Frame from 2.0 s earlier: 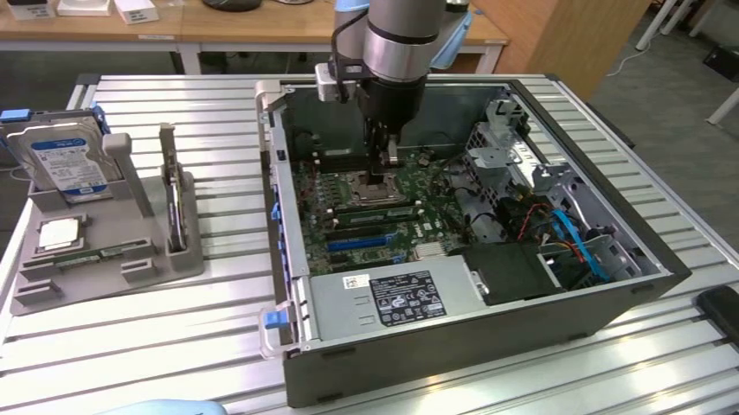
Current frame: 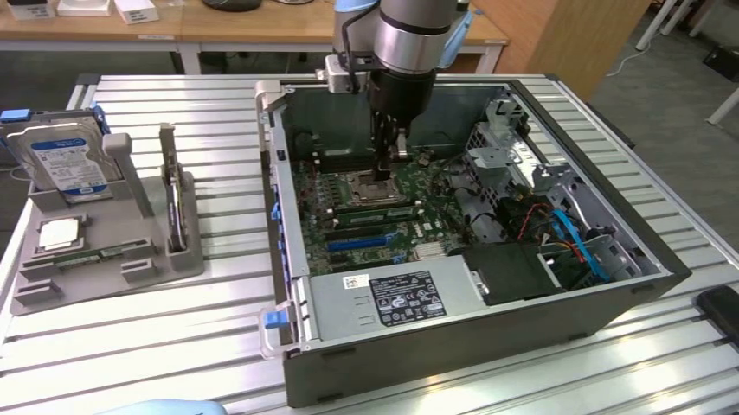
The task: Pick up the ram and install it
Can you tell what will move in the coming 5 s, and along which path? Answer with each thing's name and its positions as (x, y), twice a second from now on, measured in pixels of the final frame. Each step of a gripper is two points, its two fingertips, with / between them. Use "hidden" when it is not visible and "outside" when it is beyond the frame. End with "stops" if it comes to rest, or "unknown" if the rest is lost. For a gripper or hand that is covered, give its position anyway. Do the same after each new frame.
gripper: (376, 177)/(376, 178) (377, 175)/(377, 175) (378, 172)/(378, 173) (378, 169)/(379, 169) (383, 167)/(383, 167) (388, 164)/(388, 164) stops

